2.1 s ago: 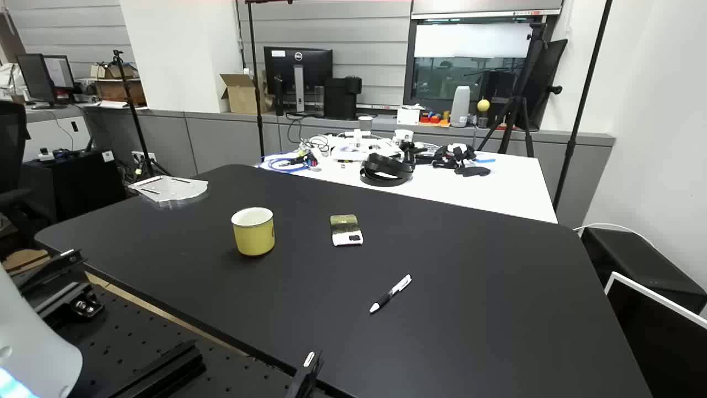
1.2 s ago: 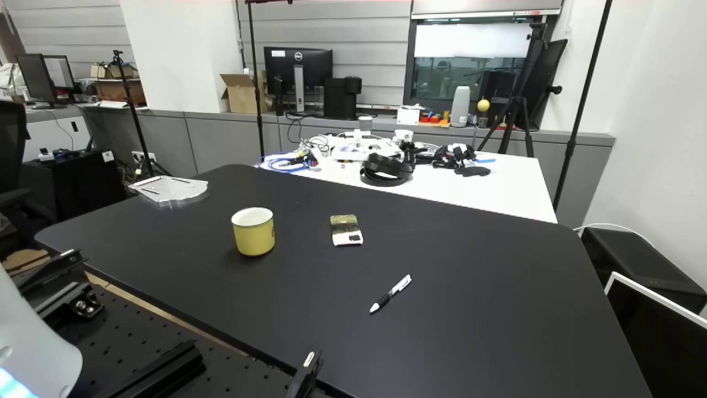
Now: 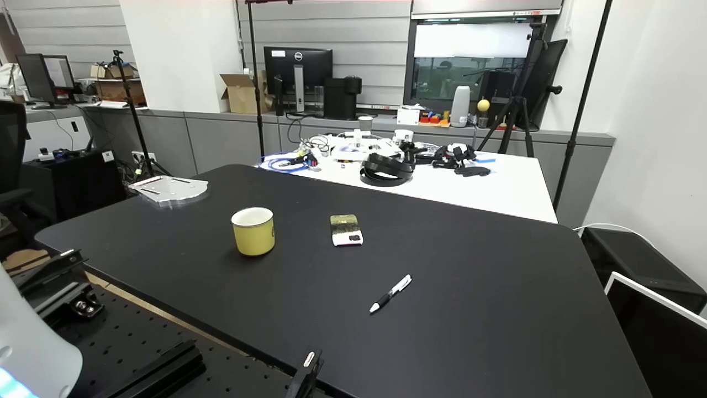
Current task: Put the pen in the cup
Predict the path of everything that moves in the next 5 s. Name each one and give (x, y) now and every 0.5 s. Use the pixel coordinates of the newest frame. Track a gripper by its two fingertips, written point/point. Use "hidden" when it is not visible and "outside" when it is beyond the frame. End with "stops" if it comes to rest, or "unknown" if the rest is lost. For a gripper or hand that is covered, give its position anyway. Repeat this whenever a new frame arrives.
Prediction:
gripper: outside (411, 20)/(358, 23) (434, 96)/(388, 93) (437, 157)/(395, 150) (436, 188)/(395, 177) (435, 188)/(394, 177) (432, 193)/(391, 181) (422, 231)/(382, 216) (421, 261)/(382, 243) stops

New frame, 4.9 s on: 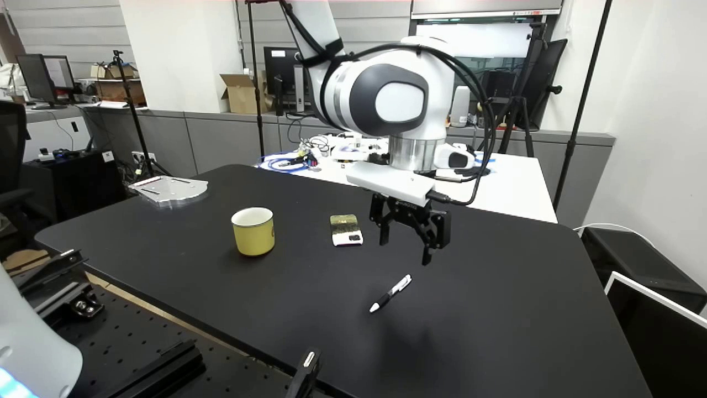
gripper: (426, 261)/(387, 244) (425, 262)/(386, 245) (425, 263)/(385, 246) (425, 263)/(385, 246) (423, 265)/(384, 247) (423, 265)/(383, 247) (422, 264)/(383, 247) (414, 272)/(377, 253) (412, 284)/(375, 265) (411, 290)/(374, 270) (412, 297)/(376, 276)

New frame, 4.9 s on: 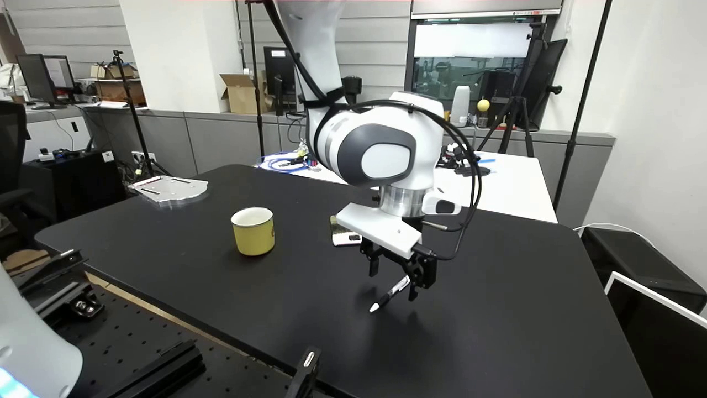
black and white pen: (391, 294) (391, 294) (391, 294) (392, 295) (395, 296) (397, 277) (369, 243) (328, 208) (296, 181) (266, 166) (247, 168)
gripper: (413, 296)/(376, 275) (412, 299)/(376, 278) (408, 300)/(381, 285) (400, 297)/(392, 292) (398, 297)/(394, 294) (405, 282)/(401, 279) (376, 247)/(372, 244) (333, 213)/(330, 210) (299, 187)/(295, 185) (269, 171)/(265, 170) (247, 173)/(243, 171)

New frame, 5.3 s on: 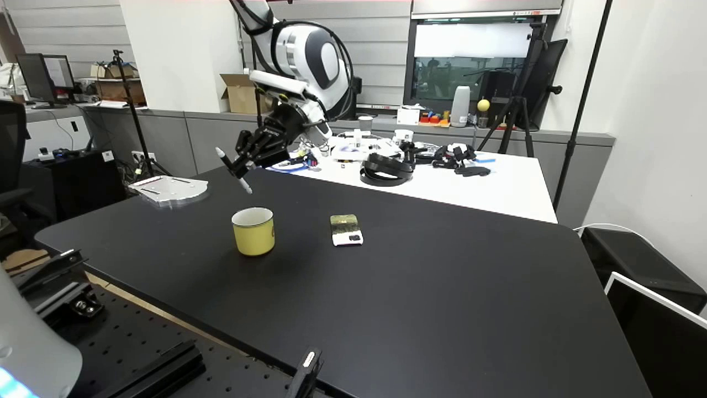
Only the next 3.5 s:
black and white pen: (234, 170) (231, 182) (235, 190) (240, 196) (243, 201) (245, 212) (247, 223) (247, 229)
gripper: (237, 177)/(233, 175) (233, 187)/(230, 185) (238, 195)/(234, 193) (241, 200)/(238, 198) (246, 204)/(242, 202) (250, 208)/(247, 206) (260, 211)/(244, 202) (270, 214)/(243, 199)

